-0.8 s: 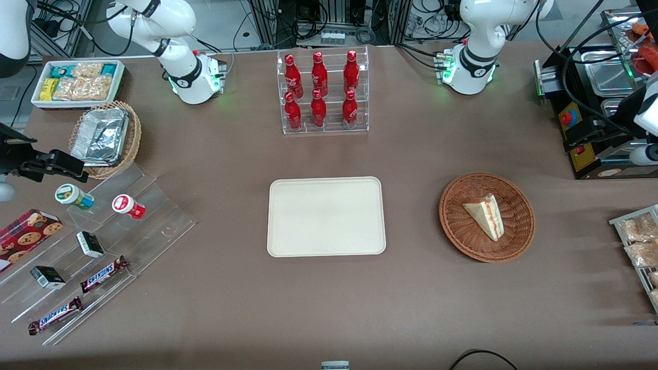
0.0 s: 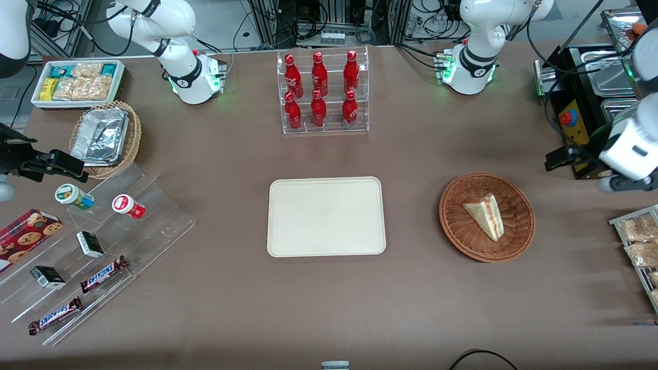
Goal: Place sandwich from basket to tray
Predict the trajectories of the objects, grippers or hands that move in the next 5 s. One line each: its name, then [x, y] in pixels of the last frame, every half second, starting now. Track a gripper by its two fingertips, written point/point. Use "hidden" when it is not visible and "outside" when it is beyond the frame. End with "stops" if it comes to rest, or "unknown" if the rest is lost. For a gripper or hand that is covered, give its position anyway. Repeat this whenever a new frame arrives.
triangular sandwich: [486, 216] [486, 216] [486, 216] [486, 216] [487, 215] [487, 215] [488, 214] [462, 211] [424, 215] [384, 223] [359, 222]
gripper: [547, 168]/[586, 164] [527, 194]/[559, 183] [496, 207]/[523, 193] [484, 214]/[508, 200] [479, 215]/[501, 201] [481, 214]/[491, 206] [484, 210]/[488, 206] [476, 199]/[480, 197] [419, 199]/[424, 198] [382, 211]/[387, 210] [361, 212]/[365, 212]

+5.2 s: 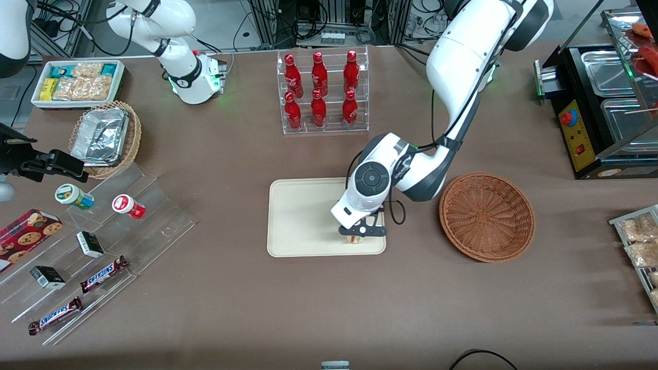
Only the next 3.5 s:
gripper: [356, 212]/[361, 212] [352, 212]/[356, 213] [341, 212]/[362, 212] [341, 218]/[370, 218] [377, 232]/[409, 230] [446, 233]/[482, 226] [502, 187]/[543, 181] [538, 136]/[582, 128]

